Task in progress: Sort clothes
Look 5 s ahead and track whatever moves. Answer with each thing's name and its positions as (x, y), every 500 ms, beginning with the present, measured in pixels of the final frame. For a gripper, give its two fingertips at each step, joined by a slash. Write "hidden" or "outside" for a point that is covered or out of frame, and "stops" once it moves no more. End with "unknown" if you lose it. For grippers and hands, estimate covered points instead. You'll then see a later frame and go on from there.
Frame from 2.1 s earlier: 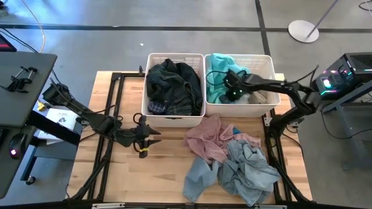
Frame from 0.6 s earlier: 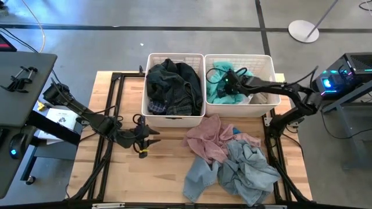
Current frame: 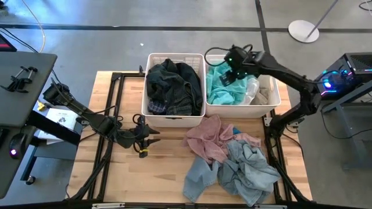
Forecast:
pink shirt: (216, 139) (216, 139) (216, 139) (216, 139) (220, 129) (226, 112) (233, 86) (236, 73) (232, 83) (229, 91) (230, 90)
robot's left gripper: (160, 134)/(160, 139) (160, 134)/(160, 139) (160, 134)/(161, 139) (160, 133)/(161, 139) (161, 134)/(162, 140) (166, 135)/(166, 141) (169, 137)/(169, 143) (171, 138)/(171, 144) stops
robot's right gripper: (228, 78)/(233, 75) (206, 138)/(207, 130) (209, 161)/(212, 151) (216, 150)/(220, 141) (215, 136)/(215, 135) (232, 85)/(232, 84) (272, 11)/(272, 11) (268, 18)/(268, 18) (235, 83)/(235, 83) (233, 101)/(234, 100) (227, 77)/(233, 74)

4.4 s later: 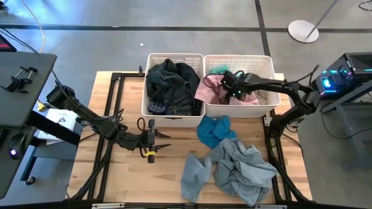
pink shirt: (228, 91) (230, 90) (232, 90) (233, 89) (234, 89) (236, 90) (236, 89) (234, 88) stops
robot's right gripper: (232, 102)/(232, 102) (231, 80)/(236, 77) (204, 82)/(207, 79) (204, 79)/(207, 78) (206, 72)/(207, 72) (234, 78)/(234, 78) (232, 95)/(232, 95) (233, 87)/(239, 83) (218, 146)/(220, 140) (215, 149)/(219, 142) (213, 137)/(218, 131)

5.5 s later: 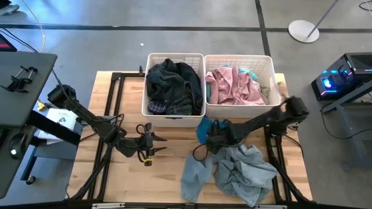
bright blue garment: (214, 131) (227, 112) (241, 93) (248, 87) (250, 89) (249, 86) stops
light blue denim shirt: (231, 171) (231, 171) (231, 172) (231, 172) (231, 172) (231, 172) (231, 172) (230, 172) (225, 171) (211, 158) (215, 127)
robot's right gripper: (214, 136)/(215, 135) (225, 103)/(225, 103) (244, 62)/(245, 61) (244, 90)/(244, 90) (243, 93)/(249, 89) (230, 92)/(238, 86) (226, 132)/(231, 124) (236, 162)/(242, 154) (228, 169)/(234, 161) (218, 149)/(219, 148) (213, 140)/(213, 140)

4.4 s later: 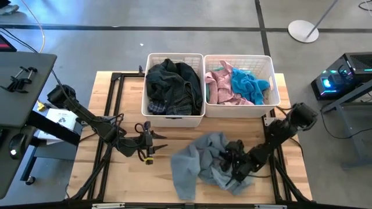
light blue denim shirt: (210, 165) (214, 133) (218, 101) (230, 63) (254, 67) (245, 82) (239, 83) (239, 83) stops
robot's left gripper: (167, 138)/(168, 145) (168, 139)/(168, 145) (168, 139)/(169, 145) (169, 141)/(169, 147) (169, 138)/(169, 145) (168, 120)/(170, 126) (163, 112)/(165, 118) (168, 102)/(169, 108) (161, 76)/(164, 81) (169, 80)/(169, 80) (167, 75)/(167, 76)
robot's right gripper: (220, 150)/(220, 150) (215, 143)/(215, 142) (212, 107)/(212, 106) (258, 23)/(258, 23) (275, 42)/(276, 42) (221, 87)/(221, 87) (216, 95)/(217, 94) (214, 83)/(218, 77) (240, 78)/(242, 76) (231, 93)/(232, 93) (238, 78)/(239, 77)

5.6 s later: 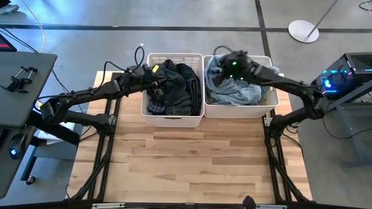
light blue denim shirt: (237, 83) (238, 86) (238, 86) (236, 86) (236, 86) (234, 86) (236, 86) (234, 86) (231, 87) (231, 87) (234, 89)
dark plaid clothes: (174, 89) (174, 88) (174, 88) (174, 88) (174, 88) (173, 88) (173, 88) (170, 88) (164, 88) stops
white laundry basket: (173, 90) (173, 90) (173, 90) (173, 90) (173, 90) (173, 90) (173, 90) (169, 90) (163, 91) stops
robot's left gripper: (167, 78)/(167, 78) (168, 79)/(168, 79) (166, 76)/(167, 78) (159, 65)/(163, 71) (156, 61)/(161, 66) (156, 59)/(161, 65) (155, 58)/(160, 64) (158, 60)/(162, 67) (159, 62)/(163, 69) (153, 62)/(157, 69) (153, 70)/(157, 76)
robot's right gripper: (211, 71)/(216, 67) (213, 87)/(218, 85) (220, 72)/(223, 70) (247, 87)/(247, 87) (244, 104)/(244, 104) (242, 95)/(242, 95) (254, 81)/(254, 81) (238, 92)/(238, 92) (239, 84)/(239, 84) (216, 74)/(216, 74) (215, 86)/(215, 86)

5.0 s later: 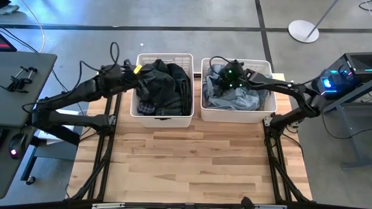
robot's left gripper: (153, 70)/(157, 76) (146, 75)/(149, 83) (148, 96)/(148, 102) (151, 97)/(151, 102) (150, 88)/(151, 93) (151, 87)/(153, 91) (149, 90)/(150, 94) (135, 105)/(135, 106) (151, 126)/(151, 126) (155, 116)/(155, 116) (141, 136)/(141, 136)
robot's right gripper: (215, 86)/(215, 86) (227, 76)/(231, 70) (229, 125)/(227, 122) (236, 135)/(236, 135) (234, 140)/(234, 140) (232, 126)/(232, 126) (234, 124)/(234, 124) stops

